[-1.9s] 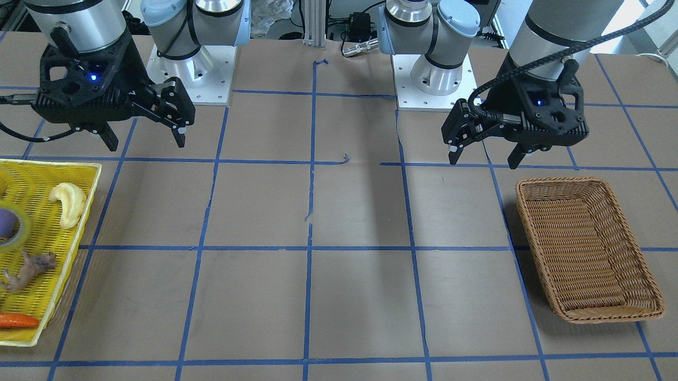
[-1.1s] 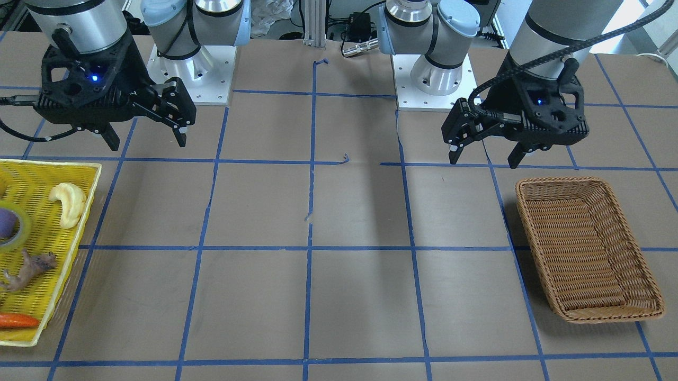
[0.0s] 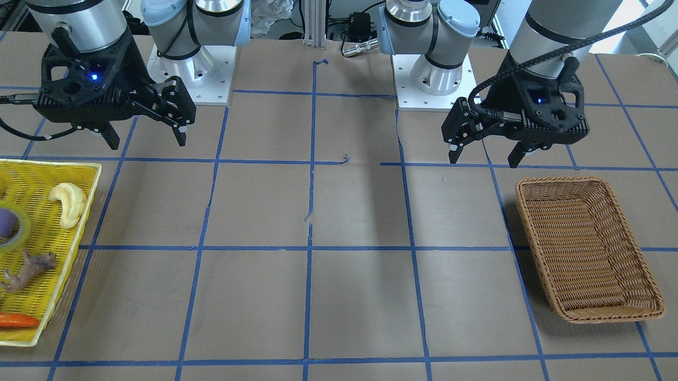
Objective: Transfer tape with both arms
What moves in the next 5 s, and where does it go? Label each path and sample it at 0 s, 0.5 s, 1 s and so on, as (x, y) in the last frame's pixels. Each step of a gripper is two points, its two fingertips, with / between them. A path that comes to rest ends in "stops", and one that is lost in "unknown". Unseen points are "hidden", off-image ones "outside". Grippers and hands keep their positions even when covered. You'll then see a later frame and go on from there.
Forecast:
robot's right gripper: (181, 142)/(119, 145) (181, 142)/(119, 145) (181, 142)/(120, 145) (180, 142)/(118, 145) (160, 147)/(98, 148) (83, 149)/(22, 145) (32, 166)/outside (15, 204)/outside outside outside outside

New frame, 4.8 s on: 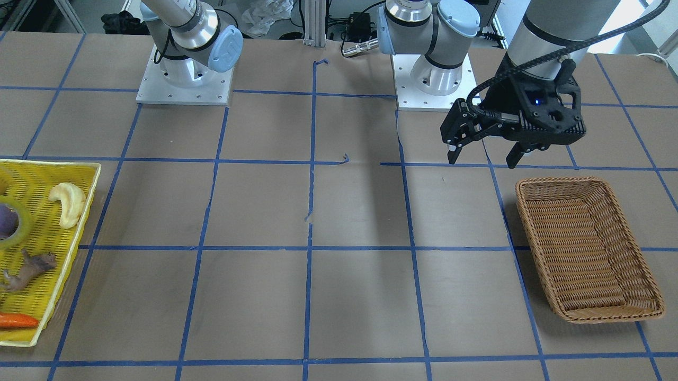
yellow tape roll: (4, 221) (0, 216) (47, 230) (101, 245) (165, 266) (245, 295) (291, 310) (296, 309) stops
robot's left gripper: (506, 164)/(453, 161) (507, 164)/(453, 160) (507, 164)/(453, 160) (507, 164)/(453, 160) (507, 164)/(453, 160) (507, 164)/(453, 160) (507, 164)/(454, 161) (507, 164)/(453, 160) (507, 164)/(453, 161) (506, 165)/(452, 162) (509, 187)/(455, 185)
robot's right gripper: outside outside outside (54, 245)/(40, 246) (154, 264)/(142, 267) (243, 296)/(232, 296) (276, 308)/(265, 308) (284, 305)/(273, 306) (292, 295)/(252, 298) (250, 243)/(197, 245) (222, 170)/(163, 175)

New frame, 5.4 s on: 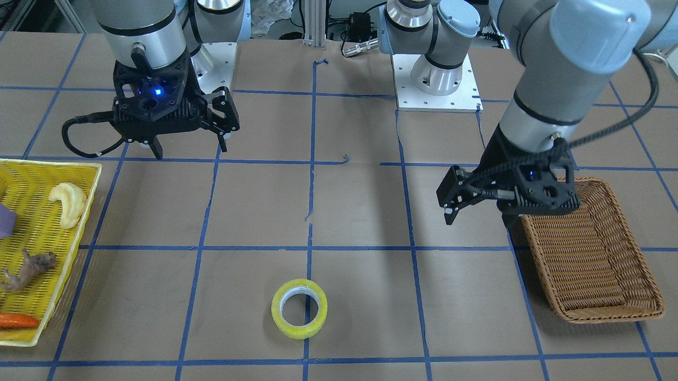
yellow tape roll: (300, 308) (300, 308) (304, 307) (316, 306) (327, 305) (369, 299) (481, 281) (593, 264) (606, 258) (595, 260) (585, 264)
robot's left gripper: (486, 244)/(434, 243) (399, 292)/(352, 292) (352, 310)/(308, 310) (336, 310)/(297, 309) (324, 307)/(313, 306) (394, 308)/(383, 308) (554, 291)/(541, 290) (643, 271)/(631, 269) (628, 268)/(618, 265) (610, 270)/(600, 268) (629, 275)/(606, 269)
robot's right gripper: (223, 144)/(165, 151) (222, 139)/(162, 146) (217, 139)/(157, 143) stops

